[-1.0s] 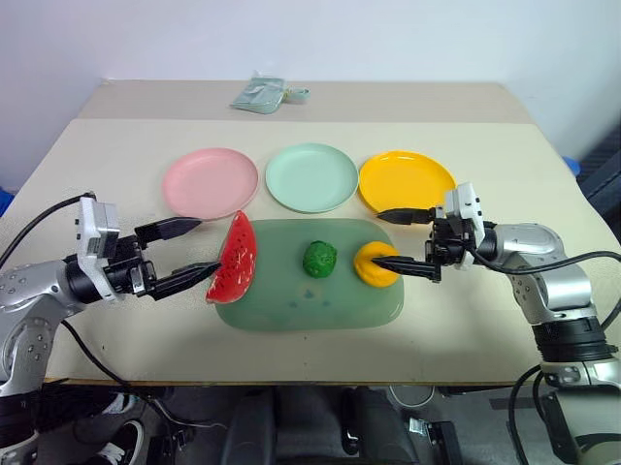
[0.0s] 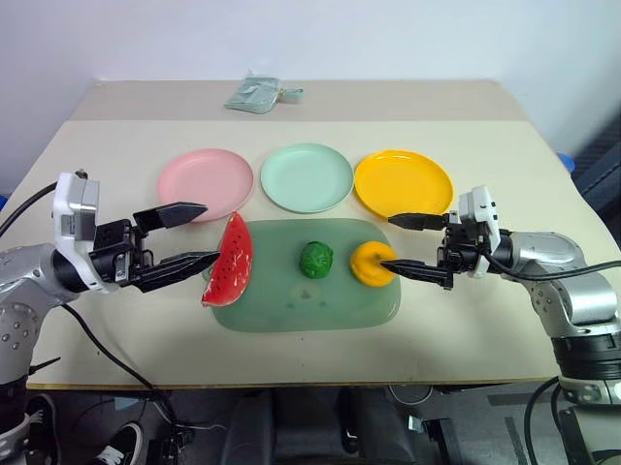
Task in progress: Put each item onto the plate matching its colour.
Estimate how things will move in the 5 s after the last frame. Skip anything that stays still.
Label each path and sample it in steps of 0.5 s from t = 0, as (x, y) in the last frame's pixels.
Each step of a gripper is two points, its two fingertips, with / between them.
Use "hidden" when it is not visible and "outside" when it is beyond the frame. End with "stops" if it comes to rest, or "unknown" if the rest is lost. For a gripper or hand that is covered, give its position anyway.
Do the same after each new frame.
red watermelon slice: (233, 260) (233, 260) (233, 260) (234, 262) (236, 256) (235, 233) (232, 195) (229, 158) stops
left gripper: (208, 208)/(220, 254) (213, 211)/(237, 243) (221, 213)/(259, 228) (220, 236)/(263, 243) (221, 242)/(256, 246) (221, 225)/(246, 228) (218, 191)/(243, 192) (214, 156)/(240, 157) (271, 143)/(301, 164) (321, 210)/(333, 254) (330, 229)/(337, 274)
right gripper: (387, 220)/(379, 264) (382, 217)/(374, 261) (378, 214)/(370, 258) (377, 212)/(369, 257) (380, 213)/(371, 257) (381, 207)/(370, 250) (381, 193)/(365, 234) (381, 178)/(361, 217) (383, 178)/(364, 217) (378, 195)/(364, 236) (389, 210)/(380, 253)

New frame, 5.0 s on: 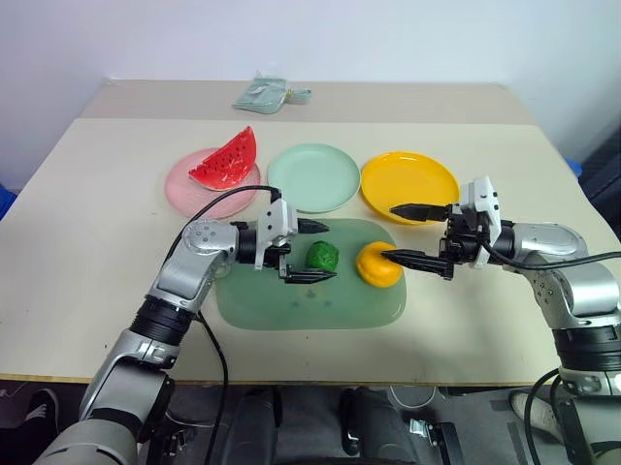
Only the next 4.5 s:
green lime: (319, 259) (314, 211) (311, 163) (325, 192) (343, 179) (346, 176) (346, 176) (344, 176) (341, 176) (339, 176)
yellow-orange citrus fruit: (377, 264) (377, 264) (377, 264) (377, 264) (377, 264) (377, 264) (380, 198) (397, 177) (398, 186) (399, 192)
left gripper: (330, 229)/(337, 274) (313, 194)/(325, 223) (294, 131)/(321, 148) (286, 159)/(312, 182) (273, 219)/(278, 260) (271, 231)/(274, 281) (271, 208)/(282, 254) (260, 202)/(276, 244) (245, 209)/(258, 253) (235, 219)/(246, 264)
right gripper: (389, 210)/(380, 253) (391, 192)/(376, 233) (392, 175)/(371, 215) (383, 194)/(366, 234) (369, 222)/(358, 264) (375, 235)/(366, 276) (389, 178)/(367, 210) (391, 177)/(372, 210) (371, 214)/(362, 257) (356, 236)/(351, 287)

